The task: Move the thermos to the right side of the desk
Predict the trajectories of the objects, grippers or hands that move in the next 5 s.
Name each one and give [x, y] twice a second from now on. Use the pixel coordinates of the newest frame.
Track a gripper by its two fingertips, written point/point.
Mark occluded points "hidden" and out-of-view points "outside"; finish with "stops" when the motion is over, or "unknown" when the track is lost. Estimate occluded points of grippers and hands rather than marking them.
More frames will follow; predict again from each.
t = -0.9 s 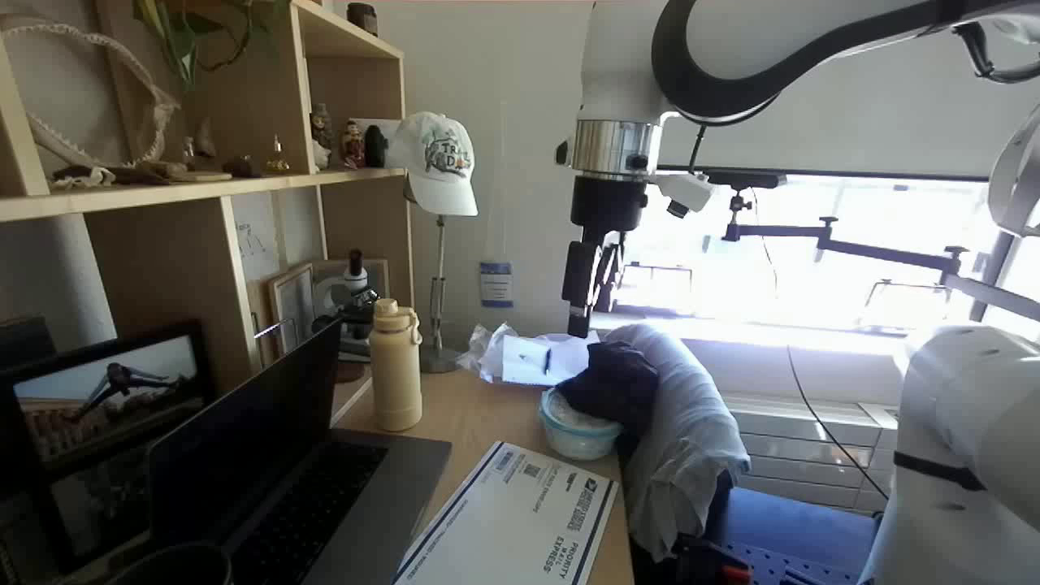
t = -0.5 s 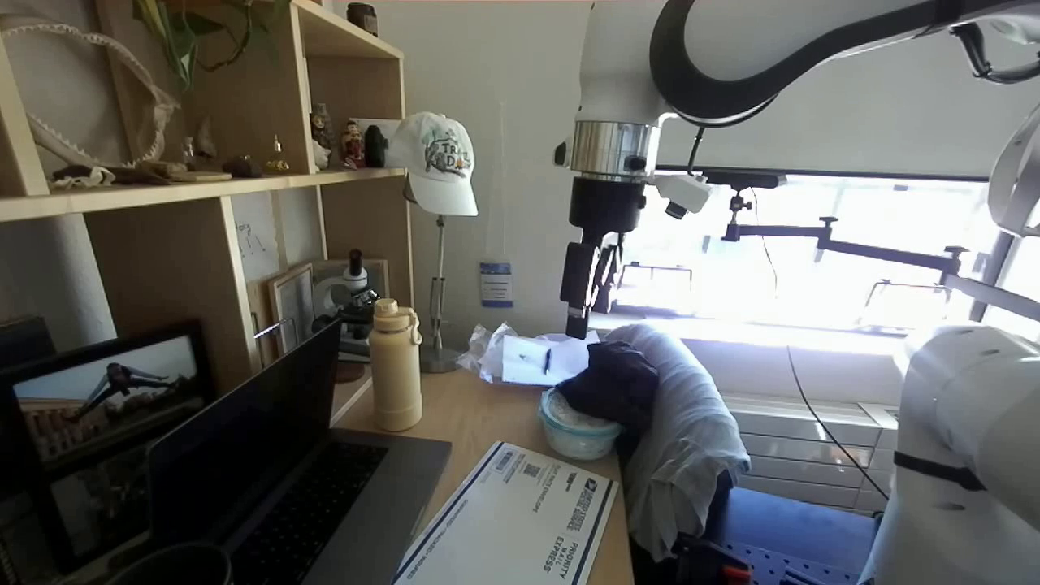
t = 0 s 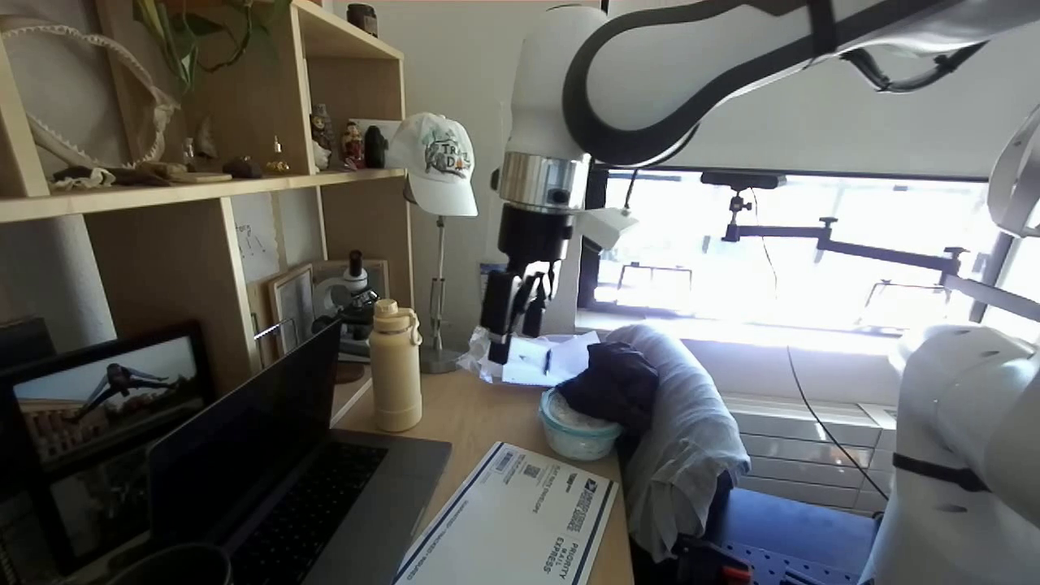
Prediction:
black Jetboil thermos: [171, 570] [171, 570] [171, 570] [171, 570] [171, 570] [167, 571] [172, 551] [293, 460] [411, 402] [468, 383] [490, 367]
gripper: [526, 334]/[497, 358] [387, 379]/[340, 415] [270, 459]/[203, 519] [248, 522]/outside [233, 563]/outside outside [201, 515]/[195, 519] [327, 389]/[323, 391] [445, 355]/[442, 357] [500, 347]/[496, 348] [520, 346]/[516, 345]

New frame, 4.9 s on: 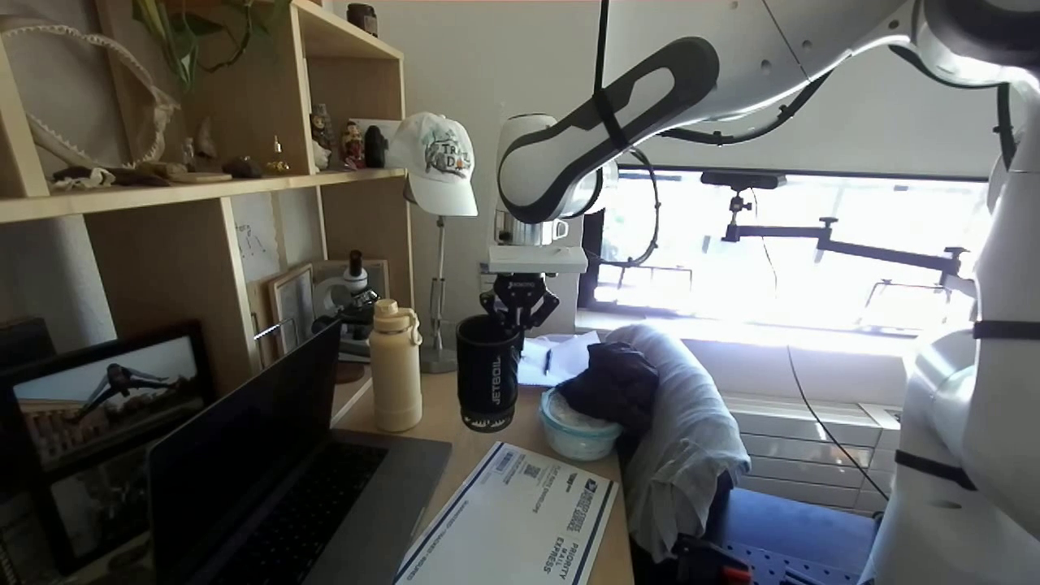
black Jetboil thermos: [489, 372] [492, 354] [483, 349] [467, 362] [467, 374] [476, 386] stops
gripper: [517, 346]/[514, 346] [520, 334]/[517, 333] [510, 333]/[507, 332] [490, 343]/[487, 342] [493, 361]/[490, 360] [498, 367]/[496, 366] [507, 363]/[485, 361] [512, 333]/[466, 335] [476, 292]/[419, 300] [444, 262]/[378, 279] [440, 254]/[372, 272]

